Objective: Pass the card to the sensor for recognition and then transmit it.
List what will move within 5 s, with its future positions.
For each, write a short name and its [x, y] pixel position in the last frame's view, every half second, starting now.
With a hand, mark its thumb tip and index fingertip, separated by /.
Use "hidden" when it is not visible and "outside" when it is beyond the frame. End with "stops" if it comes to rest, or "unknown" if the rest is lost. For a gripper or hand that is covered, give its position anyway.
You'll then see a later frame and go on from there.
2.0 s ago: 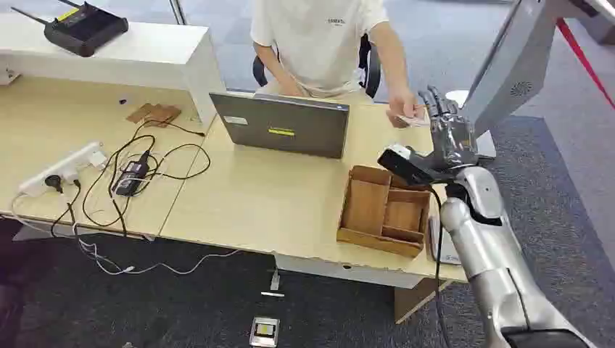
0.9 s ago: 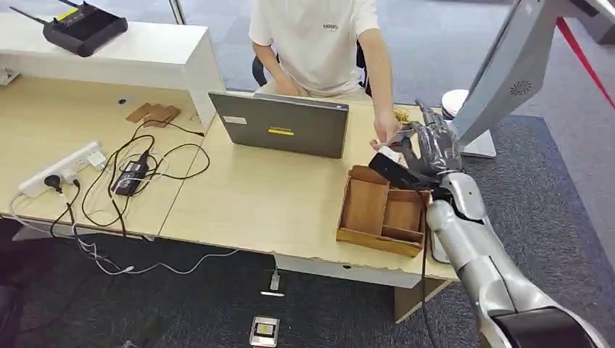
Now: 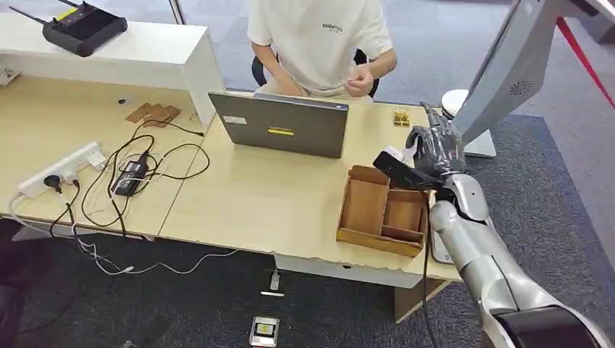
white card: [406, 155] [426, 145] [474, 142] [470, 180] [466, 206] [463, 218] [460, 225] [457, 232] [458, 233] [463, 200] [461, 136]
grey card reader: [449, 239] [449, 239] [449, 239] [449, 239] [449, 239] [449, 239] [449, 239] [449, 234] [436, 211] stops
right robot hand: [407, 145]/[415, 131] [428, 136]/[435, 120] [478, 137]/[482, 120] [473, 175]/[479, 160] [467, 199]/[473, 185] [464, 211]/[470, 197] [462, 217]/[468, 204] [459, 225]/[465, 212] [459, 227]/[464, 213] [463, 194]/[469, 179] [458, 129]/[469, 113]
human hand on the right: [349, 80]/[346, 87] [316, 93]/[319, 99] [314, 93]/[318, 99] [313, 93]/[317, 99] [312, 93]/[316, 98] [312, 93]/[316, 98] [313, 93]/[316, 98] [312, 94]/[316, 100] [317, 92]/[320, 97] [347, 79]/[345, 86] [406, 110]/[400, 122]

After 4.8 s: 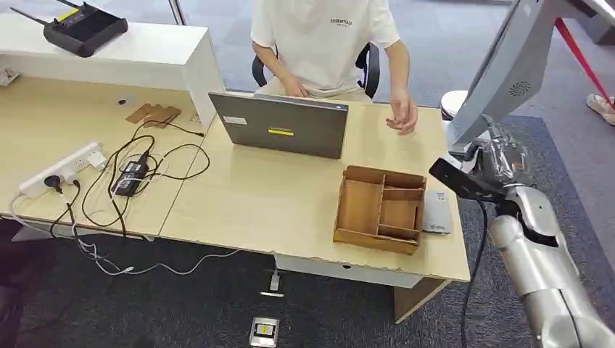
white card: [468, 164] [452, 93] [423, 83] [418, 117] [414, 152] [413, 159] [412, 166] hidden hidden hidden hidden
grey card reader: [436, 211] [436, 211] [436, 211] [436, 211] [436, 211] [437, 218] [438, 224] stops
right robot hand: [463, 158]/[475, 144] [450, 86]/[459, 66] [415, 73]/[423, 55] [406, 90]/[423, 53] [396, 107]/[423, 51] [400, 146]/[412, 92] [404, 184]/[402, 133] [398, 220]/[389, 166] [389, 241]/[380, 183] [385, 246]/[377, 190] [380, 254]/[370, 201]
human hand on the left: [309, 93]/[305, 99] [309, 93]/[305, 99] [310, 93]/[306, 99] [310, 93]/[305, 99] [309, 93]/[305, 99] [309, 94]/[304, 99] [308, 94]/[303, 100] [310, 92]/[306, 99] [317, 88]/[315, 96] [323, 86]/[321, 96] [320, 88]/[316, 96]
human hand on the right: [395, 118]/[387, 122] [423, 97]/[419, 122] [403, 106]/[396, 118] [405, 127]/[407, 140] [406, 148]/[418, 162] [412, 156]/[421, 170] [418, 165]/[424, 178] [381, 106]/[382, 119] [337, 61]/[334, 73] [327, 89]/[325, 97] [324, 90]/[322, 97]

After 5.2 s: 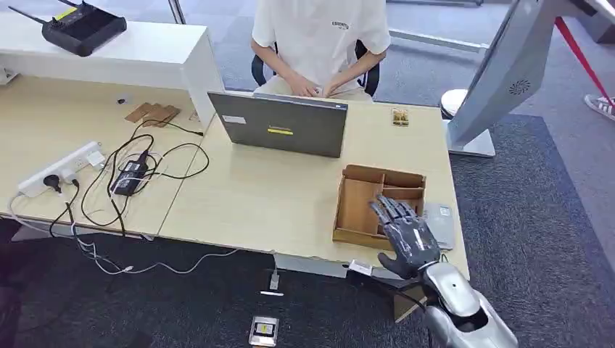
brown card: hidden hidden hidden hidden hidden hidden hidden [397, 229] [405, 184] [420, 134] [391, 95]
right robot hand: [379, 255]/[370, 203] [384, 253]/[378, 203] [390, 255]/[386, 205] [397, 257]/[394, 207] [400, 258]/[397, 208] [400, 254]/[398, 216] [397, 245]/[399, 229] [394, 233]/[400, 221] [412, 185]/[419, 172] [422, 128]/[432, 119] [396, 90]/[405, 74]
human hand on the right: [325, 89]/[323, 97] [325, 89]/[323, 97] [324, 89]/[322, 97] [324, 89]/[322, 97] [324, 89]/[322, 97] [323, 90]/[320, 97] [319, 90]/[317, 97] [316, 91]/[315, 97] [327, 89]/[327, 98] [384, 80]/[379, 100] [385, 88]/[389, 102]

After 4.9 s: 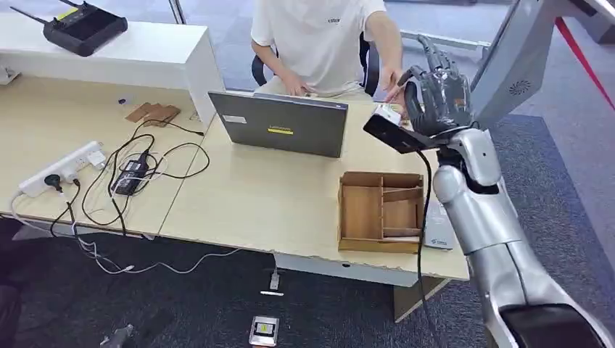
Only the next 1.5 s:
brown card: [394, 94] [380, 97] hidden hidden
right robot hand: [400, 85]/[410, 70] [380, 109]/[381, 90] [383, 111]/[389, 72] [393, 107]/[405, 43]
human hand on the right: [388, 87]/[392, 102] [372, 91]/[379, 102] [343, 90]/[348, 99] [311, 87]/[312, 95]

